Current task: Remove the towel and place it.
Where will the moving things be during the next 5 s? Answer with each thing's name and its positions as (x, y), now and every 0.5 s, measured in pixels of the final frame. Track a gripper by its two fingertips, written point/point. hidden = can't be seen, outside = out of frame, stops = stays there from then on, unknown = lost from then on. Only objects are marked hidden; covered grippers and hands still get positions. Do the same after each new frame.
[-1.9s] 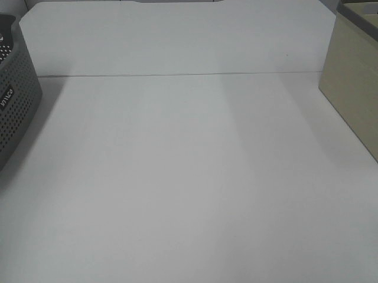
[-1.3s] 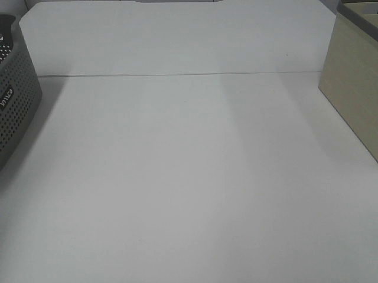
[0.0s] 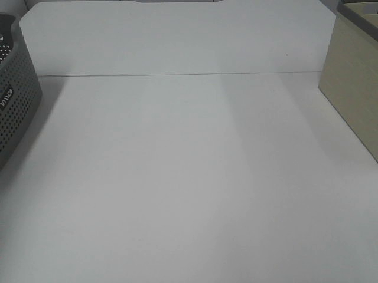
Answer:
blue towel: hidden hidden hidden hidden (37, 34) (59, 44) (81, 54) (98, 59) (105, 53) (105, 55) (109, 55)
right gripper: outside outside outside outside outside outside (311, 91)/(344, 63) (261, 71)/(281, 49) (188, 100)/(209, 74) (175, 104)/(194, 77) (172, 103)/(188, 79)

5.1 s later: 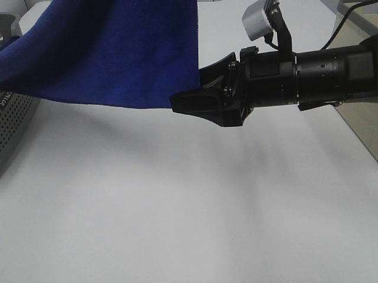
blue towel: (109, 55) (112, 54) (129, 60) (175, 62) (236, 97) (228, 82) (209, 80) (194, 76) (180, 72) (168, 67) (175, 56)
right gripper: (171, 103)/(188, 80) (179, 88)/(183, 82) (209, 94)/(211, 90) (301, 65)/(302, 58) outside outside outside outside outside outside outside

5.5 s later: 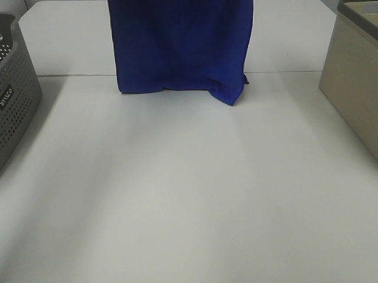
blue towel: (182, 45) (183, 52) (186, 47) (186, 72) (191, 136) (188, 138) (183, 131) (178, 113) (181, 69) (176, 34) (164, 43)
left gripper: outside outside outside (45, 22)/(51, 18) (64, 122)/(73, 115) outside outside outside outside outside outside
right gripper: outside outside outside (328, 57)/(321, 48) (343, 134)/(337, 125) outside outside outside outside outside outside

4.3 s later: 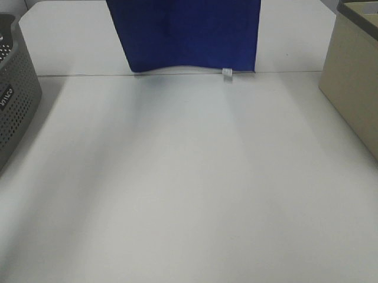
blue towel: (188, 34) (162, 34) (169, 54) (175, 93) (178, 145) (179, 188) (183, 200) (187, 201) stops
left gripper: outside outside (68, 47)/(74, 44) (59, 94)/(66, 89) (42, 176)/(51, 169) (27, 241)/(37, 235) outside outside outside outside outside
right gripper: outside outside (275, 50)/(270, 46) (295, 105)/(289, 99) (328, 197)/(320, 189) (347, 261)/(338, 251) outside outside outside outside outside

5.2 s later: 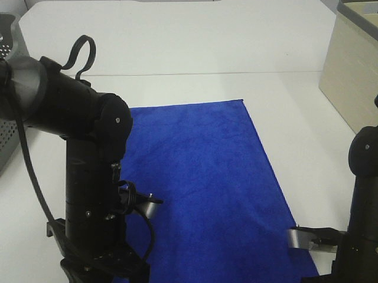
left gripper: outside outside outside outside (58, 105)/(87, 104) (64, 108)/(93, 106) (74, 112)/(103, 109) (84, 116)/(113, 112) (93, 119)/(121, 113) (101, 120)/(126, 114) (109, 119)/(126, 115)
right gripper: outside outside outside outside (292, 91)/(263, 84) (284, 94)/(257, 87) (271, 99)/(247, 92) (258, 103)/(236, 97) (258, 109)/(238, 101) (255, 113)/(239, 105) (246, 113)/(235, 107)

